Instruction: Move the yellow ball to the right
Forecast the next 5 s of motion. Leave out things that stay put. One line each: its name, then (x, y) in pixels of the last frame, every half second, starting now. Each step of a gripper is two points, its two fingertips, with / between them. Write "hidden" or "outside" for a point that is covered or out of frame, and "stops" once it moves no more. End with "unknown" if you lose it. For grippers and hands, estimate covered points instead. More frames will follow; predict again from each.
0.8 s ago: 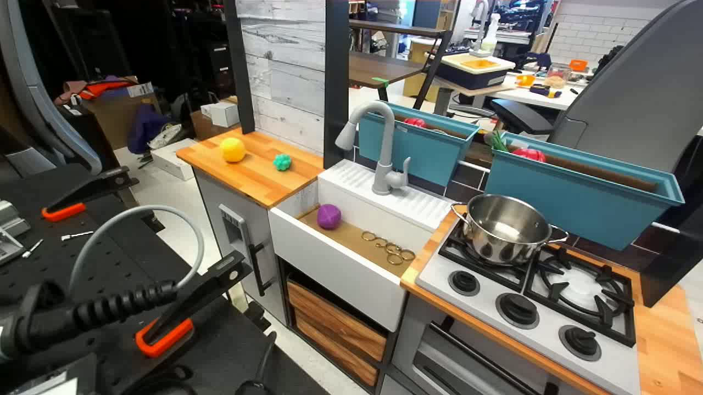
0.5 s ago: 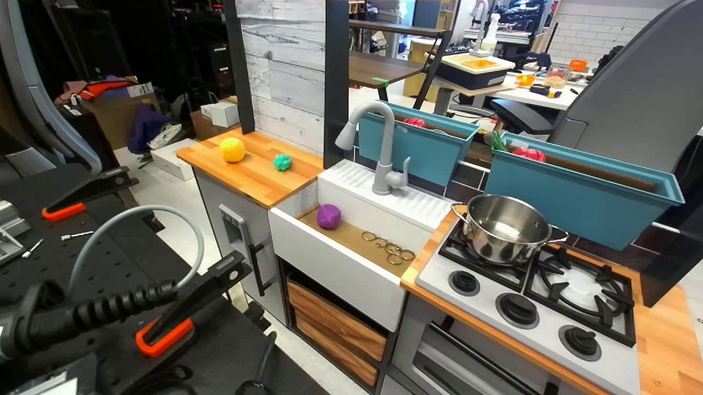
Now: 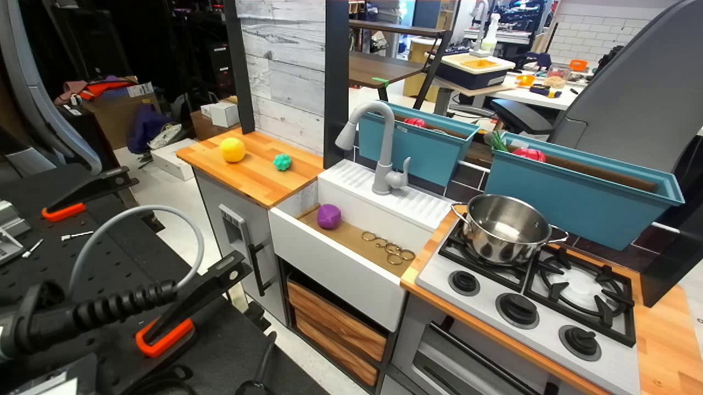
yellow ball: (232, 149) (232, 149) (232, 149) (232, 149) (232, 149) (232, 149) (232, 149) (232, 149) (233, 149) (238, 144) (248, 146)
gripper: outside outside outside (204, 56)/(187, 49) (219, 98)/(203, 90) (222, 133)/(208, 125) (224, 151)/(212, 143) (233, 156)/(221, 147) (232, 156)/(226, 152) (237, 152)/(234, 150) (247, 154)/(245, 152)

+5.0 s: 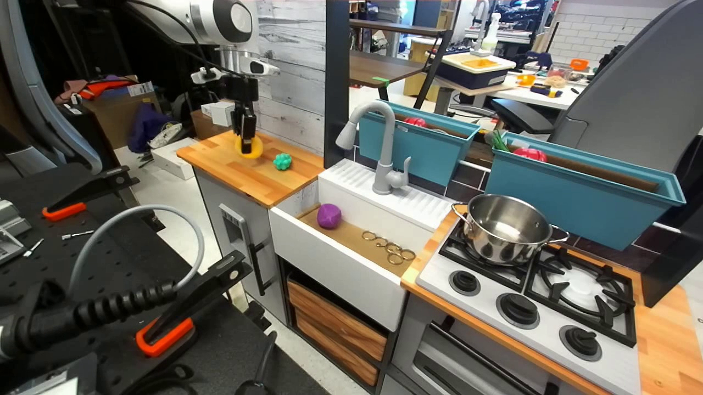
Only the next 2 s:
yellow ball: (248, 146) (254, 167) stops
gripper: (247, 154)/(245, 152) (253, 173)/(251, 172) (251, 177)/(249, 175) (245, 170)/(240, 166) (247, 112)/(238, 107)

